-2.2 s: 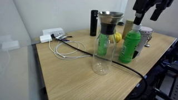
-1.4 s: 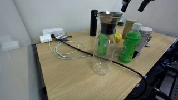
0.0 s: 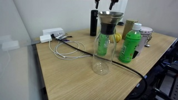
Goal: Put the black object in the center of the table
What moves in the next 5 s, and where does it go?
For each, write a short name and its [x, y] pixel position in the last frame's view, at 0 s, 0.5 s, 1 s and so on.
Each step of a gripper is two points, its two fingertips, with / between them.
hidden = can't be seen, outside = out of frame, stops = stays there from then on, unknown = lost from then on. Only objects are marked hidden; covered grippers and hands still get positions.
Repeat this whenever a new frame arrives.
gripper: [109, 9]/[97, 8] [109, 10]/[97, 9] [106, 9]/[94, 8] [101, 10]/[91, 10] [99, 11]/[89, 11] [98, 15]/[89, 14] [99, 17]/[90, 17] [99, 17]/[89, 17] [98, 17]/[90, 17] stops

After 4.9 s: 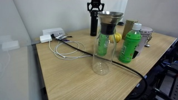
black thermos bottle: [94, 23] [94, 23] [94, 23] [94, 22] [94, 19] [95, 15] [95, 11] [95, 6] [98, 7] [102, 15] [107, 22]
gripper: [98, 17]/[91, 16] [98, 17]/[91, 16] [98, 17]/[91, 16] [98, 16]/[91, 16] [98, 12]/[91, 12] [99, 8]/[92, 8] [99, 4]/[92, 3] outside outside outside [113, 7]/[104, 7]

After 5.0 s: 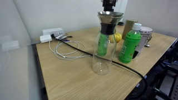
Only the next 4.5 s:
black thermos bottle: [107, 22] [108, 26] [107, 28] [106, 29] [105, 29] hidden hidden hidden hidden hidden
gripper: [113, 7]/[104, 7] [114, 16]/[105, 16] [112, 21]/[102, 21] [111, 22]/[102, 22] [112, 21]/[100, 20] [112, 18]/[100, 17] [111, 14]/[98, 12] [109, 8]/[96, 5] [110, 2]/outside unknown

